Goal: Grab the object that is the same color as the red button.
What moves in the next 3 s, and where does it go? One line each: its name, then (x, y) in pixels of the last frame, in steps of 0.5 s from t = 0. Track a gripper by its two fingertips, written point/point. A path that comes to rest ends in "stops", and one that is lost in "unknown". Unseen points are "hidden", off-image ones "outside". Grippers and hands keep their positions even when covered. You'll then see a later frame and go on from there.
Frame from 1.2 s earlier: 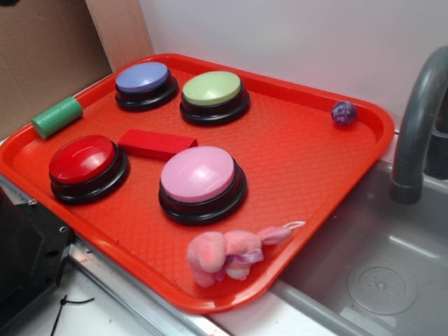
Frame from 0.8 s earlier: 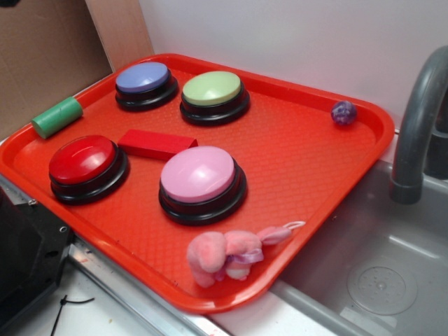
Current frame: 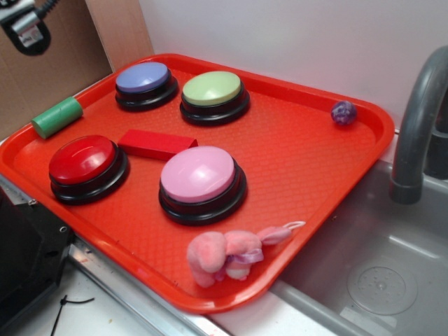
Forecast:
red rectangular block: (157, 145) (157, 145) (157, 145) (157, 145) (156, 143) (154, 141) (142, 129)
robot's right gripper: (25, 13)/(43, 35) (79, 27)/(79, 60) (129, 81)/(120, 116) (155, 122)/(145, 157) (168, 131)/(159, 166) (168, 135)/(161, 162) (159, 123)/(150, 150)

